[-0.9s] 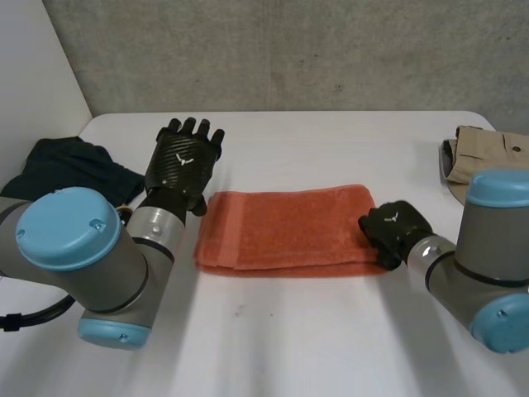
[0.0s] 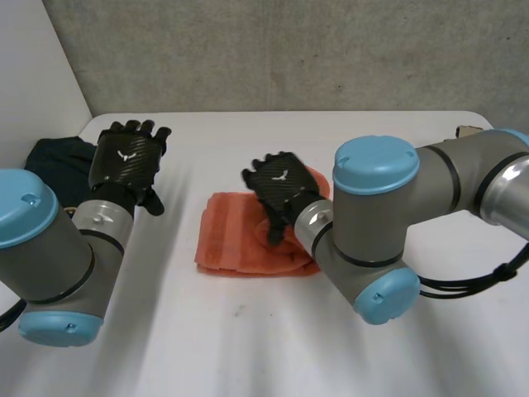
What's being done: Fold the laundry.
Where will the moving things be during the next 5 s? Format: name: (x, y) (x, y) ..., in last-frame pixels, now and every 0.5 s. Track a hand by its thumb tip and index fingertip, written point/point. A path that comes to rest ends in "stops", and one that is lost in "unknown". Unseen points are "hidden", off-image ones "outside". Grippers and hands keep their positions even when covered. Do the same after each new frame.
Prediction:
orange towel: (266, 227) (266, 227) (244, 230) (244, 230) (244, 230) (244, 230) (244, 228) (246, 224) (250, 220) (260, 220) (261, 220)
left black robot hand: (158, 211)/(167, 131) (160, 218)/(170, 138) (141, 204)/(147, 122) (187, 235)/(195, 167) (208, 226)/(227, 157) (204, 186)/(237, 100) (211, 189)/(250, 101) (220, 199)/(264, 111) (234, 209)/(288, 121) stops
right black robot hand: (274, 241)/(246, 174) (273, 241)/(255, 199) (203, 260)/(168, 217) (248, 258)/(230, 208) (283, 243)/(269, 183) (282, 249)/(260, 178) (262, 280)/(240, 216) (259, 259)/(237, 204) (259, 235)/(240, 190) (277, 264)/(252, 200) (273, 257)/(251, 199)

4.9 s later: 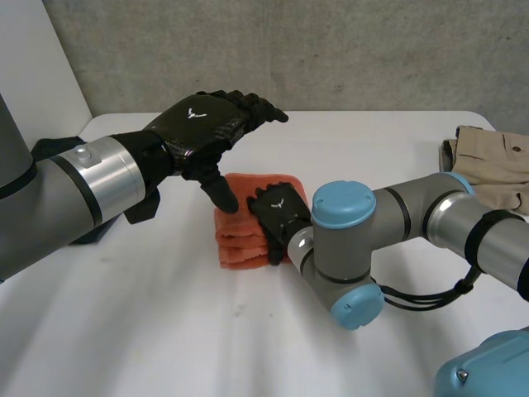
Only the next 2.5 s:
orange towel: (260, 220) (262, 218) (366, 169) (463, 145) (515, 155) (516, 156)
right black robot hand: (274, 262)/(250, 201) (273, 235)/(252, 191) (375, 156)/(355, 113) (471, 130)/(461, 85) (526, 162)/(524, 120) (527, 164)/(519, 129)

